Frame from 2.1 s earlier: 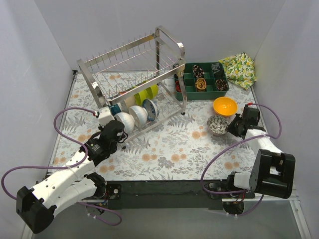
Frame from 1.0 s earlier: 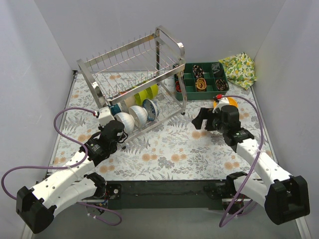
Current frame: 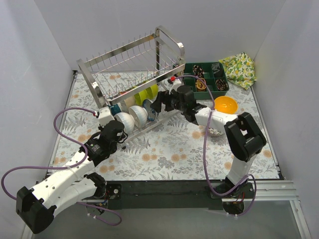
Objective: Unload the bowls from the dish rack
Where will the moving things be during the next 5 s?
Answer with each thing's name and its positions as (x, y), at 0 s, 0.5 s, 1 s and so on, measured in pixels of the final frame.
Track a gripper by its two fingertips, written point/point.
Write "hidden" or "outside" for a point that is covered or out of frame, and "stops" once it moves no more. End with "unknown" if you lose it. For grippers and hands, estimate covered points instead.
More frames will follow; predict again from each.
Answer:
blue-and-white bowl: (151, 110) (151, 110) (151, 110) (151, 110) (153, 110) (155, 112) (159, 115) (164, 122) (165, 131) (163, 138) (162, 143)
robot's left gripper: (116, 130)/(120, 128) (116, 130)/(120, 128) (116, 130)/(120, 128) (116, 130)/(120, 128) (116, 130)/(120, 128) (116, 130)/(120, 128) (110, 128)/(124, 123) (121, 135)/(135, 132) (137, 145)/(147, 141) (148, 148)/(155, 143) (154, 146)/(158, 143)
robot's right gripper: (151, 106)/(162, 102) (147, 111)/(157, 108) (147, 111)/(156, 107) (148, 110)/(156, 107) (150, 111)/(158, 108) (152, 109)/(160, 105) (157, 115)/(166, 113) (164, 122)/(172, 119) (167, 132)/(174, 131) (167, 137)/(171, 136) (167, 140)/(170, 139)

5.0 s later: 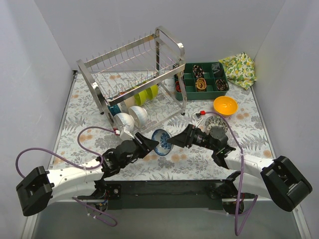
blue-and-white bowl: (162, 142) (162, 144) (160, 152) (163, 151) (171, 146) (199, 123) (216, 121) (216, 124) stops
robot's left gripper: (154, 146)/(158, 142) (157, 147)/(158, 146) (151, 155)/(152, 154) (153, 154)/(154, 154) (149, 152)/(158, 150) (141, 147)/(159, 147) (139, 149)/(157, 151) (142, 148)/(159, 148) (138, 151)/(155, 149) (124, 147)/(141, 142) (114, 138)/(132, 132)
robot's right gripper: (167, 140)/(170, 139) (167, 140)/(170, 141) (168, 139)/(175, 136) (166, 148)/(174, 144) (175, 145)/(175, 145) (208, 123)/(208, 123) (226, 123)/(226, 123) (223, 126)/(227, 127) (214, 115)/(227, 117) (170, 121)/(182, 115) (142, 115)/(152, 108)

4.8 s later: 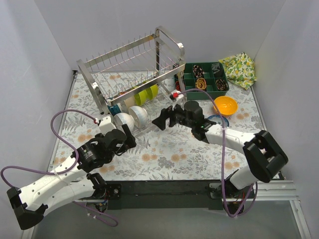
white bowl: (138, 116) (138, 116) (138, 116) (138, 116) (137, 116) (139, 116) (142, 114) (146, 111) (149, 109) hidden hidden
robot's left gripper: (116, 144)/(134, 138) (114, 136)/(132, 130) stops
robot's right gripper: (152, 121)/(162, 113) (137, 112)/(146, 106) (133, 114)/(143, 109) (136, 119)/(145, 114) (136, 121)/(144, 114) (136, 121)/(145, 112) (138, 113)/(147, 105) (147, 110)/(149, 109) (142, 114)/(146, 110) (144, 116)/(144, 116) (151, 117)/(151, 117)

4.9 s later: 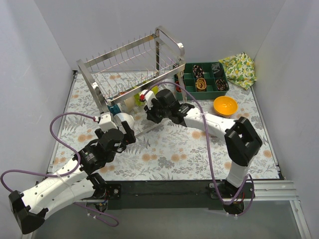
white bowl: (124, 122) (124, 122) (124, 122) (124, 122) (124, 122) (124, 122) (124, 122) (127, 121) (131, 118) (141, 115) (162, 119)
robot's right gripper: (148, 117)/(148, 117) (171, 129)/(171, 129) (185, 140)/(185, 139) (179, 137)/(183, 135) (160, 131)/(170, 123) (136, 126)/(145, 118) (123, 127)/(132, 119) (122, 126)/(131, 118) (129, 122)/(139, 114) (137, 121)/(148, 114) (157, 122)/(168, 118)

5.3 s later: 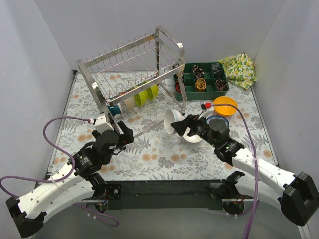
white bowl: (173, 121) (190, 128) (190, 131) (192, 133) stops
robot's right gripper: (172, 123)/(182, 121) (190, 127)/(199, 129) (193, 130)/(201, 134) (195, 127)/(206, 130) (193, 125)/(207, 125) (194, 130)/(204, 128) (203, 130)/(203, 130) (204, 133)/(204, 133) (198, 132)/(204, 132) (178, 121)/(191, 116) (162, 114)/(173, 106)

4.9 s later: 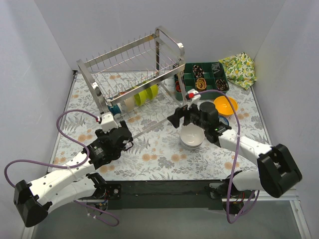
lime green bowl: (151, 91) (151, 91) (151, 91) (151, 91) (151, 91) (151, 90) (151, 90) (152, 91) (153, 94) (156, 105) (160, 136)
robot's left gripper: (111, 136)/(126, 131) (116, 134)/(121, 132) stops
robot's right gripper: (167, 117)/(179, 110) (154, 103)/(166, 96) (147, 92)/(160, 87) (146, 88)/(159, 84) (145, 85)/(159, 84) (143, 86)/(155, 85) (143, 88)/(153, 86) (144, 91)/(153, 87) (148, 95)/(157, 91) (153, 107)/(162, 103) (160, 137)/(165, 132)

